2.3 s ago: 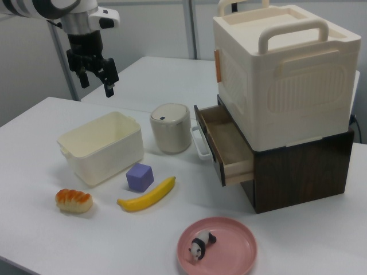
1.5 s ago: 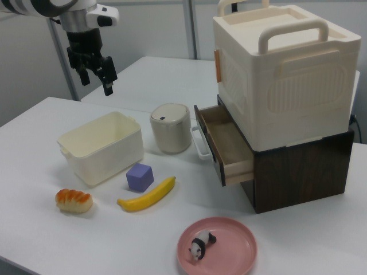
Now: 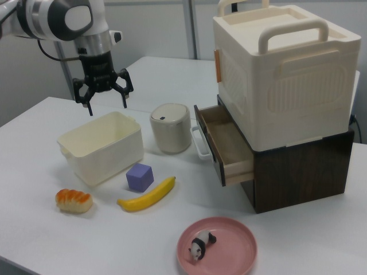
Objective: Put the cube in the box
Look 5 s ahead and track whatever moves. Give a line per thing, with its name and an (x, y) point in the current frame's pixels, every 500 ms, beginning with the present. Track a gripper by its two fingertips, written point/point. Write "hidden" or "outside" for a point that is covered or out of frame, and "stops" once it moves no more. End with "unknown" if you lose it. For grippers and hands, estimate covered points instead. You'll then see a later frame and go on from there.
gripper: (126, 108)/(95, 115) (134, 114)/(107, 126) (136, 129)/(111, 141) (138, 134)/(114, 146) (142, 136)/(117, 147) (143, 141)/(118, 152) (141, 142)/(116, 151) (145, 143)/(121, 154) (147, 150)/(124, 162) (154, 161)/(132, 174) (156, 166)/(135, 179)

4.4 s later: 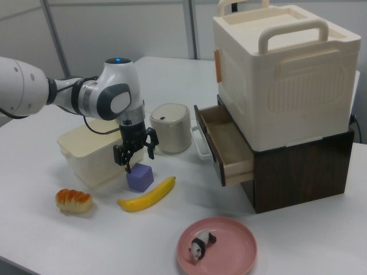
purple cube: (140, 178) (140, 177) (141, 177) (141, 176) (141, 170) (142, 164) (136, 150) (125, 130) (115, 109) (114, 118) (115, 132)
gripper: (153, 160)/(132, 173) (155, 166)/(135, 179) (156, 169)/(137, 182) (154, 174)/(143, 182) (154, 173)/(143, 181) (155, 165)/(144, 174) (154, 151)/(143, 160) (149, 126)/(138, 136) (130, 103)/(120, 113) (114, 100)/(103, 112) (116, 95)/(100, 113)

